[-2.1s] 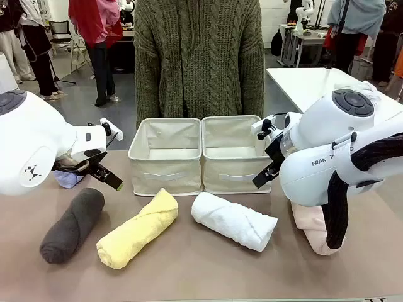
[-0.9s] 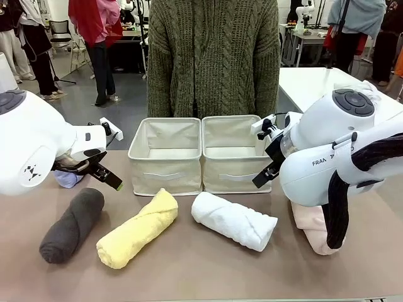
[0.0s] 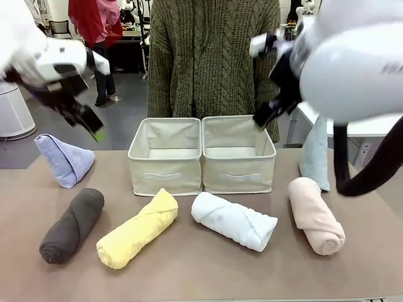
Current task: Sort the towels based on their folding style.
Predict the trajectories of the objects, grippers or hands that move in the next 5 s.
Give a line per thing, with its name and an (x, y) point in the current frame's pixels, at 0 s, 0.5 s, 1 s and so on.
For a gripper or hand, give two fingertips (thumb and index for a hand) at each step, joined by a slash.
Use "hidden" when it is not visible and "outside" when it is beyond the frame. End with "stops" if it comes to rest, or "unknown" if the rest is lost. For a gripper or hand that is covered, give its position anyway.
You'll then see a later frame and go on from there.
hand on the right: outside outside outside outside outside outside outside outside (267, 129)/(271, 135) (283, 106)/(302, 123) (296, 135)/(329, 155)
robot's left gripper: (102, 141)/(80, 127) (88, 109)/(63, 95) (86, 111)/(64, 98) (20, 92)/(23, 87) outside outside outside outside stops
robot's right gripper: (284, 115)/(257, 131) (299, 83)/(268, 101) (295, 91)/(266, 106) (340, 81)/(338, 78) (378, 83)/(380, 75) outside outside stops

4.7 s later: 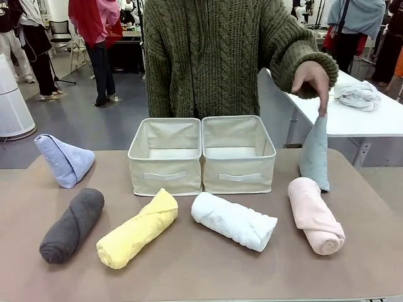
pink rolled towel: (316, 216) (316, 216) (316, 215) (317, 207) (302, 140) (256, 90) (233, 122) (233, 139) (232, 143) stops
hand on the left: outside outside outside outside outside outside (207, 106)/(209, 115) (207, 108)/(209, 118) (206, 108)/(209, 118) (192, 114)/(185, 120) outside
hand on the right: (293, 91)/(322, 115) (298, 164)/(333, 182) (301, 210)/(339, 221) (301, 205)/(338, 210) (295, 129)/(319, 144) (262, 71)/(261, 103) (233, 109)/(230, 129) (226, 131)/(221, 147) (225, 136)/(219, 152) (235, 110)/(235, 118) outside
robot's left gripper: outside outside outside outside (33, 122)/(5, 121) (39, 128)/(10, 127) (48, 131)/(20, 130) (61, 142)/(32, 141) (64, 153)/(40, 152) (61, 151)/(44, 151) (55, 152)/(48, 152)

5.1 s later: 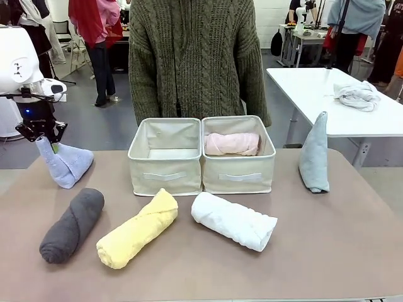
yellow rolled towel: (137, 229) (137, 229) (137, 229) (137, 229) (137, 229) (138, 230) (136, 226) (136, 193) (178, 111) (224, 105) (239, 124)
lavender-blue triangular towel: (65, 162) (46, 143) (16, 120) (17, 133) hidden hidden hidden hidden hidden (1, 121) (2, 121)
hand on the left: outside outside (177, 75)/(177, 82) (154, 128)/(136, 144) (147, 180)/(119, 192) (152, 226)/(119, 226) (148, 226)/(117, 223) (147, 187)/(118, 184) (187, 99)/(169, 99) (227, 90)/(224, 101) (242, 108)/(247, 124)
hand on the right: outside outside (276, 145)/(276, 150) (274, 143)/(276, 149) (273, 141)/(276, 148) (272, 139)/(275, 147) (270, 138)/(273, 145) (272, 140)/(274, 147) (271, 139)/(275, 146) (265, 125)/(269, 133) (262, 116)/(265, 127)
robot's left gripper: (55, 152)/(48, 152) (36, 133)/(30, 132) outside (17, 110)/(14, 109) outside outside outside outside outside outside outside

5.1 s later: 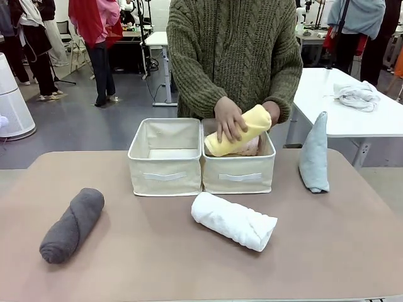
yellow rolled towel: (238, 131) (237, 137) (237, 143) (236, 147) (236, 152) stops
lavender-blue triangular towel: (2, 121) (11, 120) (21, 118) (46, 106) (71, 94) (108, 99) (131, 106) (128, 106) (138, 109) (162, 114) (167, 114)
hand on the left: (242, 115)/(247, 131) (216, 144)/(244, 139) (216, 143)/(241, 147) (219, 150)/(242, 153) (222, 157)/(242, 159) (222, 153)/(241, 157) (245, 113)/(251, 123) outside outside outside outside
hand on the right: (262, 115)/(265, 127) (257, 116)/(264, 126) (256, 117)/(263, 126) (256, 118)/(263, 127) (256, 118)/(263, 127) (265, 127)/(268, 134) (268, 133)/(271, 140) outside outside outside outside
robot's left gripper: outside outside outside outside (48, 76)/(46, 74) (93, 80)/(92, 77) (121, 89)/(120, 87) (112, 87)/(111, 85) (124, 91)/(123, 89) (150, 99)/(148, 97) (153, 98)/(153, 95)

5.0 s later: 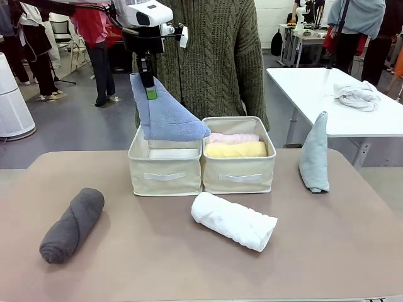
white rolled towel: (234, 221) (234, 221) (234, 221) (234, 221) (234, 221) (234, 221) (234, 221) (234, 221) (234, 221) (234, 221) (237, 200)
lavender-blue triangular towel: (167, 114) (164, 122) (159, 132) (160, 140) (160, 148) (161, 156) (157, 155) stops
hand on the left: outside outside (178, 118)/(172, 123) (205, 114)/(201, 121) (232, 110)/(230, 118) (259, 106)/(259, 115) (259, 140)/(254, 153) (248, 175)/(239, 194) (237, 204)/(227, 228) (236, 206)/(230, 233) (239, 181)/(233, 210)
hand on the right: outside outside (275, 146)/(278, 150) (276, 146)/(280, 151) (277, 146)/(281, 151) (278, 146)/(283, 151) (281, 146)/(286, 151) stops
robot's left gripper: (153, 98)/(153, 95) (151, 107)/(151, 104) (144, 116)/(144, 113) (154, 130)/(154, 127) (156, 145)/(157, 142) (157, 153)/(159, 145) (157, 149)/(160, 137) (113, 98)/(116, 85) (14, 109)/(21, 97) (18, 114)/(24, 103) (17, 114)/(23, 103)

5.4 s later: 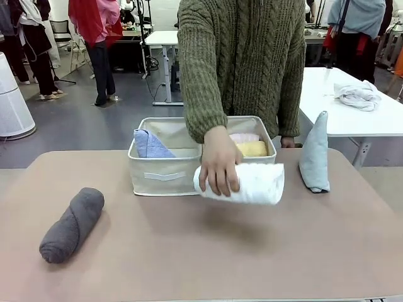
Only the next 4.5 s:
white rolled towel: (239, 183) (244, 138) (248, 94) (243, 108) (239, 122) (238, 136) (237, 153) (237, 160) (237, 163) (237, 164)
hand on the left: (241, 160)/(236, 191) (241, 121)/(241, 148) (241, 82)/(246, 104) (238, 97)/(244, 117) (236, 111)/(241, 130) (234, 124)/(238, 145) (236, 144)/(239, 159) (238, 151)/(238, 166) (241, 152)/(242, 168) (241, 148)/(243, 161)
hand on the right: (282, 145)/(288, 150) (281, 145)/(286, 150) (280, 145)/(285, 150) (276, 143)/(281, 149) (273, 142)/(277, 148) (259, 114)/(265, 125) (257, 118)/(264, 126) (257, 119)/(264, 127) (257, 119)/(264, 127) (263, 118)/(265, 128)
robot's right gripper: outside outside outside outside outside (372, 97)/(354, 97) (354, 102)/(335, 101) (355, 102)/(336, 101) (334, 98)/(309, 97) (342, 105)/(313, 105)

